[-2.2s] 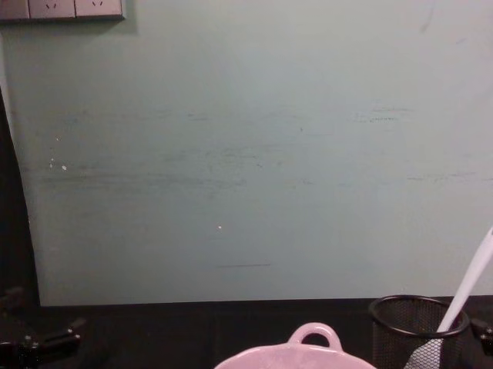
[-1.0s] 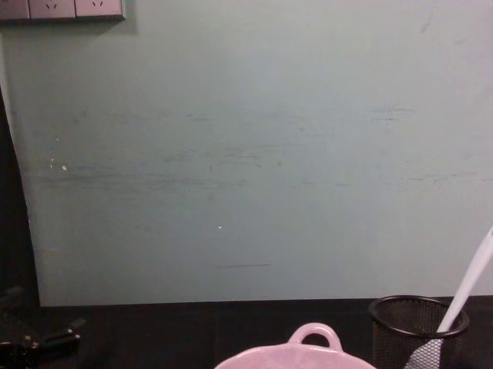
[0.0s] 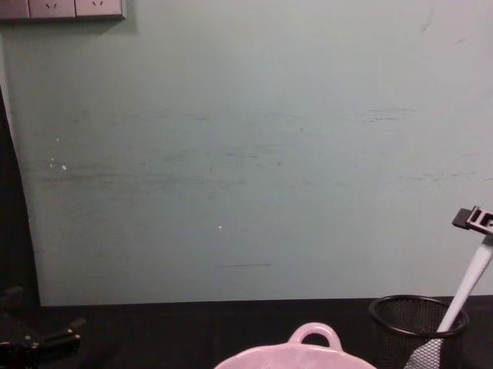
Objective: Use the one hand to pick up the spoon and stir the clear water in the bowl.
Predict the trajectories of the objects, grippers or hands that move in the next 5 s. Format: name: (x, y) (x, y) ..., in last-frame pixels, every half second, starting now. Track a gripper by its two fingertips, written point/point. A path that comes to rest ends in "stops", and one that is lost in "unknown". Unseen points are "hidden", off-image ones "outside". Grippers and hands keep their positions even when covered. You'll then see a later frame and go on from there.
white spatula spoon: (452, 312) (452, 312) (450, 306) (441, 274) (434, 227) (431, 201) (431, 197) (431, 197) (416, 198) (378, 200) (340, 202)
robot's right gripper: (461, 218)/outside (457, 221)/(489, 245) (472, 228)/(484, 237) (456, 170)/(461, 172) (425, 120)/(430, 120) (413, 86)/(418, 86) (414, 86)/(418, 86) (414, 86)/(419, 86) (414, 86)/(419, 86) (414, 86)/(419, 86) (346, 74)/(351, 74)

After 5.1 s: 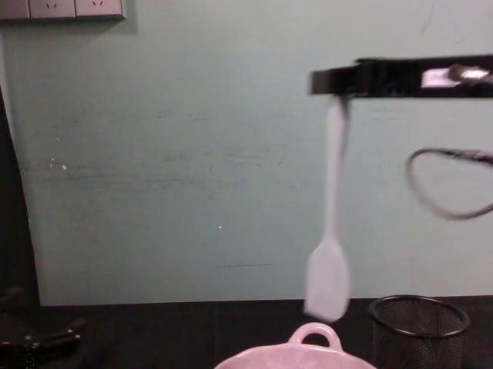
white spatula spoon: (332, 203) (289, 273) (263, 323) (306, 300) (317, 309) (283, 316) (290, 293) (325, 295) (275, 321) (267, 315) (276, 313)
robot's right gripper: (319, 82)/(323, 81) (254, 187)/(259, 186) (228, 217)/(233, 216) (291, 188)/(296, 187) (295, 200)/(299, 199) (250, 202)/(254, 201) (269, 182)/(274, 181) (305, 184)/(309, 184) (248, 207)/(252, 205) (223, 204)/(228, 203) (292, 187)/(296, 187)

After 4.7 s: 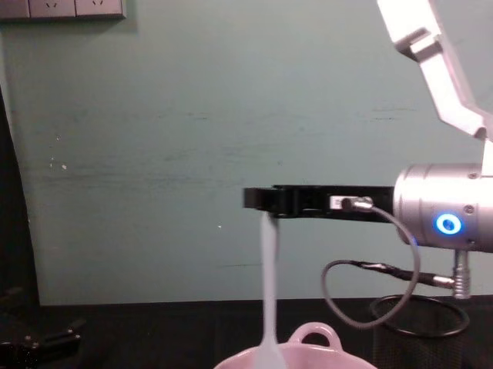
white spatula spoon: (270, 309) (280, 315) (291, 321) (258, 316) (270, 310) (314, 303) (303, 304) (279, 308) (285, 308) (297, 319) (294, 317)
robot's right gripper: (247, 197)/(251, 196) (305, 189)/(309, 189) (267, 202)/(272, 201) (210, 201)/(215, 200) (263, 189)/(268, 189) (304, 188)/(309, 188) (242, 201)/(248, 200) (223, 209)/(228, 208) (296, 188)/(301, 187) (303, 199)/(308, 198) (233, 205)/(238, 204)

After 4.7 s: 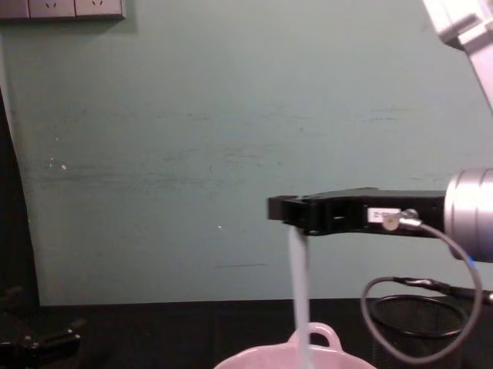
white spatula spoon: (302, 323) (288, 313) (279, 302) (315, 298) (280, 318) (245, 338) (269, 317) (317, 305) (278, 319) (265, 282) (327, 245)
robot's right gripper: (280, 205)/(285, 204) (217, 207)/(222, 205) (258, 195)/(263, 195) (306, 189)/(311, 188) (269, 209)/(274, 207) (216, 216)/(222, 215) (246, 206)/(251, 205) (313, 193)/(318, 193) (251, 209)/(256, 207) (228, 174)/(234, 173) (300, 69)/(305, 68)

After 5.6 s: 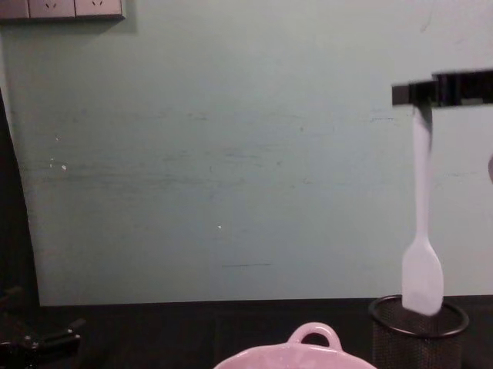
white spatula spoon: (422, 204) (423, 250) (427, 283) (426, 296) (423, 304) (431, 309) (446, 313) stops
robot's right gripper: (398, 98)/(403, 97) (411, 155)/(415, 156) (423, 181)/(427, 182) (429, 199)/(433, 200) (423, 201)/(427, 203) (432, 207)/(440, 210) (472, 213)/outside outside outside outside outside

